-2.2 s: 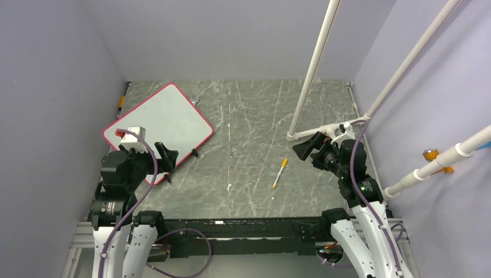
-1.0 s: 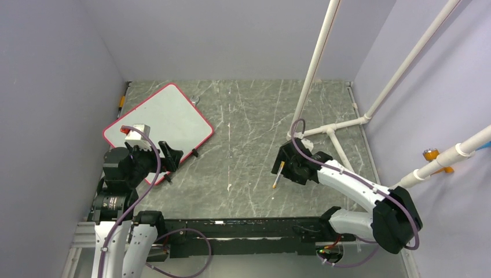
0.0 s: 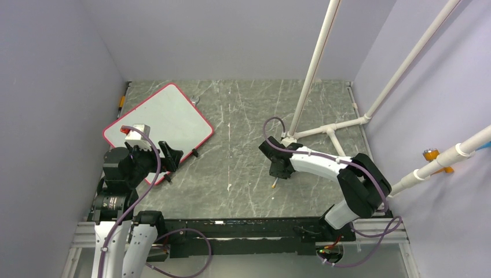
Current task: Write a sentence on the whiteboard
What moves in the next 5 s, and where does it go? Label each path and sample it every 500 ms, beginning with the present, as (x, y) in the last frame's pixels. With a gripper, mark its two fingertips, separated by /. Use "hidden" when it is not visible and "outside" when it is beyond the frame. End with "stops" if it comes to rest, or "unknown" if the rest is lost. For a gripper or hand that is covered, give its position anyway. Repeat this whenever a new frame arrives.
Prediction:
white marker pen: (279, 174) (277, 175) (268, 176) (252, 168) (247, 168) (241, 170) (239, 171) (240, 172) (241, 173) (242, 164) (242, 152)
orange marker cap: hidden hidden hidden (244, 154) (236, 155) (229, 156) (227, 159) (227, 160) (228, 160) (226, 153) (224, 143)
robot's left gripper: (160, 150)/(181, 151) (160, 150)/(182, 151) (172, 150)/(191, 153) (197, 155)/(208, 161) (213, 154)/(219, 160) (225, 158)/(228, 161) (231, 157)/(232, 157) (230, 159)/(231, 160) (230, 162)/(230, 162) (229, 152)/(229, 152) (226, 138)/(226, 138)
robot's right gripper: (276, 175)/(280, 176) (276, 177)/(278, 177) (270, 180)/(270, 180) (254, 171)/(254, 171) (249, 173)/(249, 173) (242, 173)/(243, 173) (240, 175)/(241, 174) (241, 175)/(241, 175) (238, 180)/(248, 167) (233, 164)/(248, 154) (238, 149)/(242, 142)

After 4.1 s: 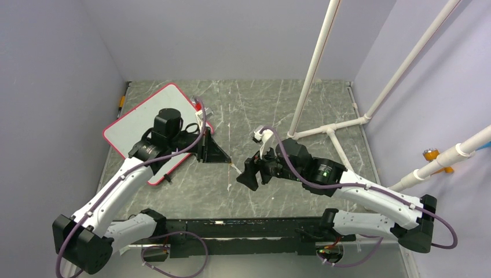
white marker pen: (241, 173) (242, 161) (243, 149) (243, 141) (241, 141) (240, 141) (239, 141) stops
orange marker cap: (228, 160) (226, 151) (224, 141) (222, 134) (220, 135) (219, 135) stops
robot's left gripper: (230, 160)/(230, 160) (228, 148)/(228, 148) (225, 135)/(225, 135) (223, 132)/(223, 133) (221, 133)/(221, 133) (221, 133)/(221, 133) (220, 134)/(220, 135) (220, 134)/(220, 134) (220, 134)/(220, 134) (220, 133)/(220, 133) (221, 135)/(222, 137)
robot's right gripper: (237, 178)/(250, 164) (236, 156)/(248, 149) (237, 149)/(239, 142) (236, 147)/(235, 140) (234, 144)/(234, 141) (233, 142)/(233, 140) (231, 141)/(231, 139) stops

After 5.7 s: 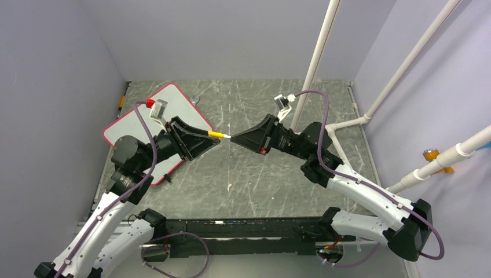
white marker pen: (237, 139) (238, 141) (239, 142) (248, 147) (264, 147) (280, 147) (296, 147) (299, 150) stops
orange marker cap: (216, 134) (217, 136) (219, 137) (216, 132) hidden hidden hidden hidden hidden (268, 167) (268, 167)
robot's left gripper: (217, 134)/(219, 139) (219, 134)/(220, 135) (220, 135)/(220, 136) (219, 132)/(219, 132) (222, 123)/(222, 124) (244, 138)/(245, 138) (270, 157)/(271, 157) (279, 160)/(279, 160) (269, 162)/(276, 164) (260, 151)/(277, 156) (203, 113)/(223, 114)
robot's right gripper: (231, 138)/(231, 137) (231, 139)/(231, 139) (231, 141)/(232, 140) (243, 146)/(244, 145) (257, 146)/(258, 146) (276, 141)/(278, 141) (292, 143)/(294, 143) (296, 148)/(298, 148) stops

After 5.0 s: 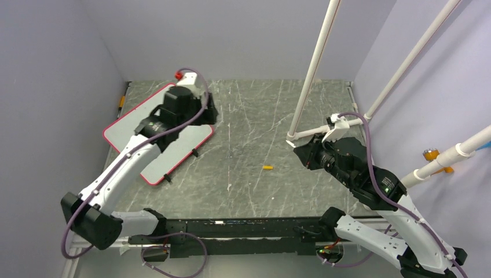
white marker pen: (301, 151) (298, 152) (295, 152) (292, 154) (291, 156) stops
red-framed whiteboard: (160, 134) (160, 134) (160, 134) (160, 134) (160, 134) (161, 134) (164, 136) (169, 140) (178, 146) (187, 152) (187, 152)
robot's left gripper: (197, 112)/(217, 112) (148, 107)/(172, 103) (119, 106)/(141, 97) (115, 106)/(131, 94) (121, 107)/(129, 100) (125, 114)/(131, 108) (130, 124)/(136, 118) (137, 119)/(143, 112) (156, 123)/(162, 118) (167, 122)/(176, 116) (164, 113)/(178, 110)
robot's right gripper: (295, 148)/(297, 148) (293, 149)/(295, 149) (290, 149)/(292, 149) (286, 150)/(288, 150) (285, 152)/(287, 152) (286, 153)/(288, 152) (286, 153)/(288, 153) (287, 153)/(289, 153) (287, 153)/(289, 153) (287, 155)/(289, 154) (284, 156)/(286, 156)

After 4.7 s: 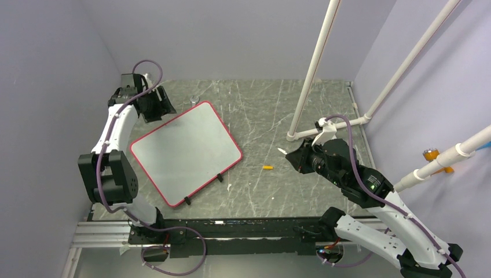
white marker pen: (292, 157) (287, 158) (283, 160) (282, 161) (282, 163) (285, 166) (291, 167) (295, 168) (295, 169) (292, 169) (290, 169)
red-framed whiteboard: (187, 152) (187, 152) (187, 152) (189, 154) (198, 155) (209, 153) (233, 148) (232, 137) (217, 137) (211, 137) (202, 161)
robot's left gripper: (162, 118)/(176, 112) (168, 112)/(181, 111) (168, 120)/(179, 119) (170, 127)/(177, 127) (178, 132)/(180, 132) (188, 129)/(189, 129) (218, 124)/(219, 124) (230, 110)/(231, 110) (217, 111)/(217, 111) (204, 111)/(204, 111) (186, 143)/(187, 142)
robot's right gripper: (287, 155)/(289, 155) (281, 158)/(283, 158) (276, 159)/(278, 159) (276, 160)/(277, 160) (277, 163)/(278, 162) (280, 165)/(281, 165) (285, 165)/(286, 165) (291, 167)/(292, 167) (289, 167)/(291, 167) (286, 167)/(287, 167) (283, 169)/(285, 168)

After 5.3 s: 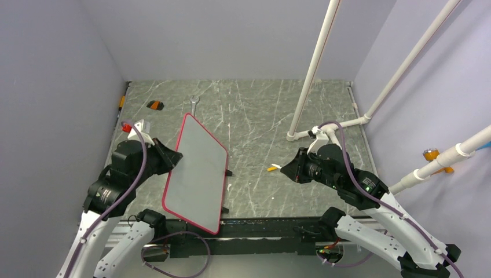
red-framed whiteboard: (197, 174) (202, 177) (219, 169) (233, 157) (241, 152) (235, 156) (233, 158) stops
robot's left gripper: (181, 154)/(181, 154) (178, 164)/(179, 163) (191, 159)/(191, 158) (217, 138)/(218, 138) (232, 128)/(232, 128) (224, 131)/(227, 132) (217, 135)/(222, 137) (213, 131)/(224, 134) (203, 125)/(216, 128) (198, 140)/(207, 141) (202, 143)/(207, 143)

